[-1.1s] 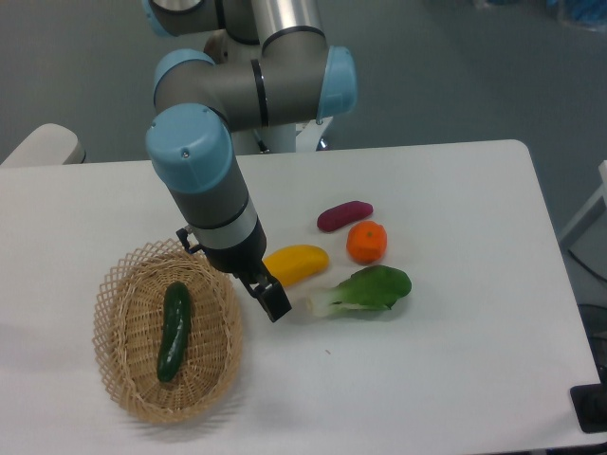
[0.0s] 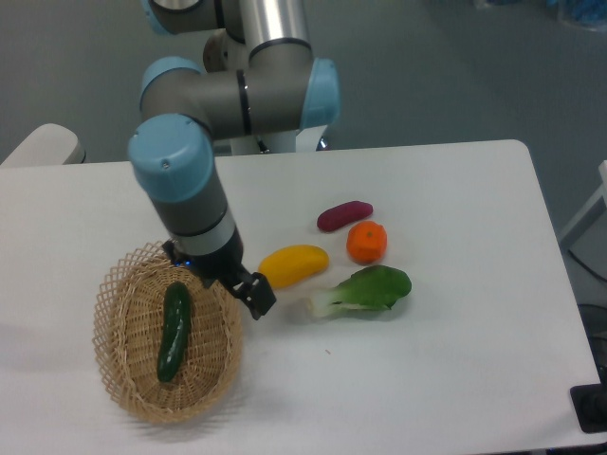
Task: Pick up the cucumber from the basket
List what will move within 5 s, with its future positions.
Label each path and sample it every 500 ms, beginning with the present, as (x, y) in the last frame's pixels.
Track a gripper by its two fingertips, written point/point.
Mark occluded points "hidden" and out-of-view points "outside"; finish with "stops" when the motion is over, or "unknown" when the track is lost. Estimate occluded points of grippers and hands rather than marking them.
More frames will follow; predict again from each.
green cucumber: (175, 331) (175, 331) (175, 331) (175, 331) (175, 331) (175, 331) (179, 329) (185, 326) (191, 323) (264, 309) (321, 299)
gripper: (261, 313)/(215, 284) (217, 322)/(164, 307) (202, 338)/(152, 323) (203, 343)/(154, 328) (205, 342)/(158, 327) (205, 342)/(158, 327) (192, 341)/(170, 334) (187, 343)/(171, 337) (199, 334)/(181, 326) (275, 317)/(257, 307) (344, 308)/(326, 297)

